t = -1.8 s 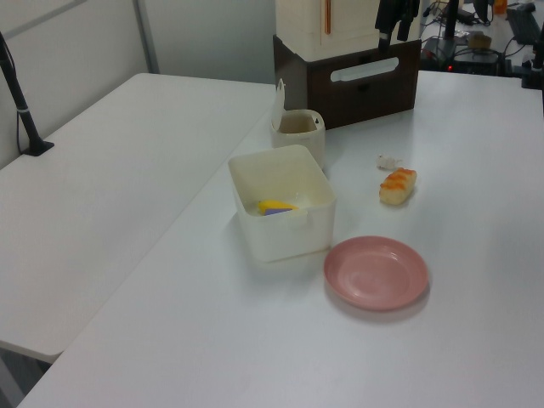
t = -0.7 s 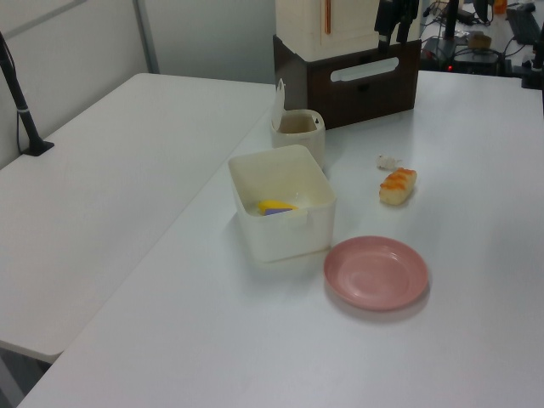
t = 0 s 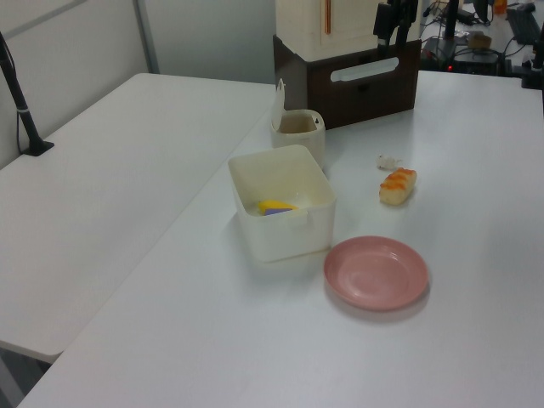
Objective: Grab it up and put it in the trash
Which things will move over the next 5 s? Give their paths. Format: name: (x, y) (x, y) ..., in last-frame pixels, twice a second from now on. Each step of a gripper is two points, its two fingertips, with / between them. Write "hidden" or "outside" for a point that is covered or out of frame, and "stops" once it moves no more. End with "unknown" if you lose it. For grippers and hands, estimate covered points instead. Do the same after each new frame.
gripper: (400, 47)/(383, 57) (400, 49)/(382, 59) (398, 50)/(381, 60) (399, 50)/(382, 61) (395, 57)/(379, 70) (382, 79)/(367, 98) (375, 104)/(360, 127) (382, 128)/(369, 153) (390, 140)/(379, 165) (391, 145)/(381, 166) (393, 155)/(388, 167)

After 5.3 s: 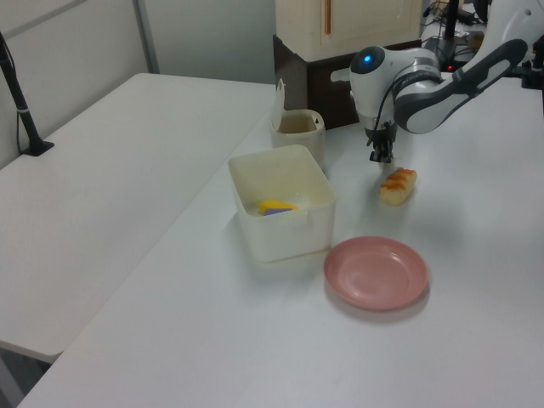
crumpled white paper: (386, 161) (363, 127) (338, 89) (323, 94) (313, 105) (309, 107) hidden hidden hidden hidden hidden
gripper: (389, 159)/(388, 161) (364, 130)/(363, 131) (340, 82)/(338, 83) (325, 96)/(323, 97) (313, 102)/(311, 103) (310, 110)/(305, 111) (318, 105)/(297, 113) (332, 96)/(316, 109) (363, 62)/(349, 78) (386, 45)/(372, 59) (391, 34)/(375, 44)

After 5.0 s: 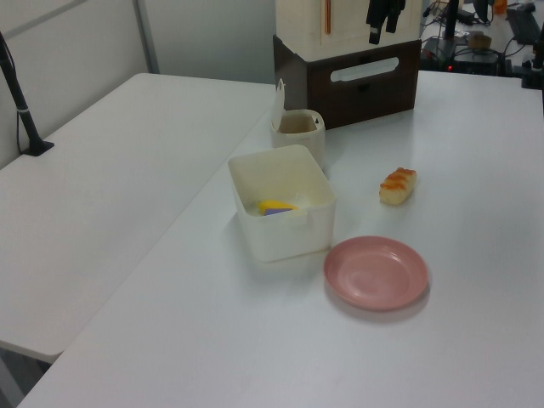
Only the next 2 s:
gripper: (391, 34)/(375, 44) (393, 26)/(378, 36) (398, 28)/(380, 38) (404, 27)/(386, 37) (405, 31)/(388, 41)

